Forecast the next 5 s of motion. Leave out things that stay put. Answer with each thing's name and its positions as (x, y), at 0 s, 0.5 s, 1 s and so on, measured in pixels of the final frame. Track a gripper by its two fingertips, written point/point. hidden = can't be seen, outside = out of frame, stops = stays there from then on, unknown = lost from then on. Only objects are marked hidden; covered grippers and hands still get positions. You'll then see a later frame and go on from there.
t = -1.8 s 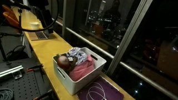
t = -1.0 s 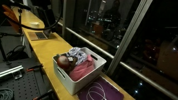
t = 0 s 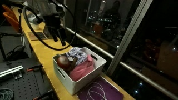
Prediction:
red plush vegetable with green top: (63, 61) (63, 61) (63, 61) (63, 63) (64, 64) (65, 57) (66, 50) (66, 44) (67, 37) (67, 32) (65, 53)
gripper: (64, 45)/(57, 42) (66, 48)/(58, 44) (67, 55)/(59, 52) (68, 64)/(60, 60) (67, 65)/(61, 62) (67, 60)/(66, 59) (69, 49)/(68, 48) (68, 21)/(67, 21) (67, 19)/(66, 19) (70, 22)/(65, 21) (75, 31)/(68, 29)

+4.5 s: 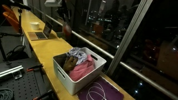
red plush vegetable with green top: (67, 31) (65, 51) (65, 55) stops
pink cloth: (83, 69) (83, 69) (83, 69) (83, 69) (83, 70) (83, 70) (84, 70) (84, 68) (84, 57) (85, 32) (75, 6)
blue and white patterned cloth: (77, 56) (77, 56) (77, 56) (78, 58) (79, 60) (79, 61) (79, 61) (79, 60) (80, 53) (82, 38) (76, 18)
brown plush animal: (70, 64) (70, 64) (70, 64) (70, 65) (70, 65) (71, 66) (70, 67) (70, 66) (71, 67) (73, 69) (74, 70)
gripper: (70, 21)/(65, 21) (75, 30)/(67, 28) (82, 49)/(74, 46) (83, 61)/(76, 57) (89, 64)/(82, 60) (90, 70)/(83, 66) (87, 71)/(83, 68) (86, 64)/(85, 63) (88, 56)/(88, 55) (88, 28)/(87, 27) outside

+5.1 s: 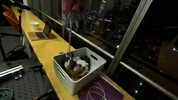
pink cloth: (73, 2) (62, 11) (59, 28) (60, 39) (61, 50) (61, 55) stops
blue and white patterned cloth: (75, 15) (60, 20) (57, 35) (58, 44) (56, 50) (55, 53) stops
gripper: outside (64, 4)/(63, 3) (59, 25)/(58, 25) (63, 34)/(62, 34) (66, 35)/(61, 33) (75, 44)/(68, 40) (80, 54)/(73, 50) (79, 63)/(71, 59) (76, 67)/(68, 62) (73, 69)/(69, 66) (72, 68)/(70, 67)

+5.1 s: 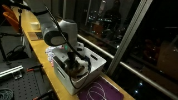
brown plush animal: (75, 70) (75, 57) (75, 27) (64, 9) (55, 17) (52, 47) (52, 50) stops
white cloth: (78, 66) (77, 56) (74, 36) (63, 20) (53, 27) (49, 47) stops
gripper: (72, 67)/(71, 66) (78, 52)/(76, 51) (78, 20)/(76, 20) (67, 2)/(65, 2) (57, 12)/(55, 12) (60, 19)/(54, 18) (66, 25)/(58, 24) (77, 39)/(69, 37) (81, 52)/(73, 49) (87, 63)/(79, 60) (86, 75)/(79, 70)

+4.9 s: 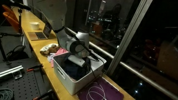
navy cloth: (76, 68) (78, 70) (78, 70) (79, 69) (80, 63) (82, 48) (79, 26) (65, 18) (55, 18) (55, 24) (56, 30)
peach cloth: (78, 77) hidden hidden hidden hidden (82, 60) (80, 38) (68, 29) (60, 28) (59, 33) (61, 37)
grey sock: hidden hidden hidden hidden hidden hidden (82, 53) (67, 42) (59, 39) (59, 42) (59, 43)
gripper: (86, 73)/(79, 69) (84, 79)/(78, 74) (83, 77)/(79, 75) (82, 76)/(81, 75) (83, 70)/(83, 70) (88, 51)/(88, 50) (85, 29)/(84, 29) (69, 16)/(68, 16) (62, 19)/(61, 19) (61, 26)/(61, 26) (62, 30)/(60, 30)

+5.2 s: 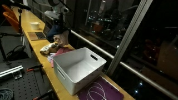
pink cloth: (61, 55) (61, 55) (61, 55) (61, 55) (61, 55) (61, 55) (59, 55) (57, 56) (55, 56) (53, 55) (52, 55)
blue and white patterned cloth: (54, 54) (54, 54) (54, 54) (54, 54) (54, 54) (54, 54) (53, 54) (51, 54) (49, 53) (45, 52) (45, 52)
brown plush animal: (52, 50) (51, 51) (51, 51) (51, 51) (51, 51) (51, 51) (49, 50) (47, 50) (45, 49) (41, 48) (41, 48)
white cloth: (49, 48) (49, 49) (49, 49) (49, 49) (49, 49) (49, 49) (48, 48) (46, 48) (44, 47) (42, 46) (42, 46)
navy cloth: (57, 32) (59, 43) (59, 43) (59, 43) (59, 43) (59, 43) (58, 43) (56, 43) (55, 43) (53, 40) (53, 39)
peach cloth: (62, 39) (65, 49) (65, 49) (65, 49) (65, 49) (64, 49) (63, 48) (61, 47) (58, 45) (55, 44) (56, 43)
gripper: (63, 31)/(59, 30) (66, 31)/(60, 28) (67, 31)/(60, 29) (67, 31)/(60, 29) (67, 31)/(60, 29) (61, 37)/(55, 35) (62, 45)/(55, 43) (57, 48)/(51, 46) (49, 47)/(47, 46) (45, 43)/(45, 43) (49, 39)/(49, 39)

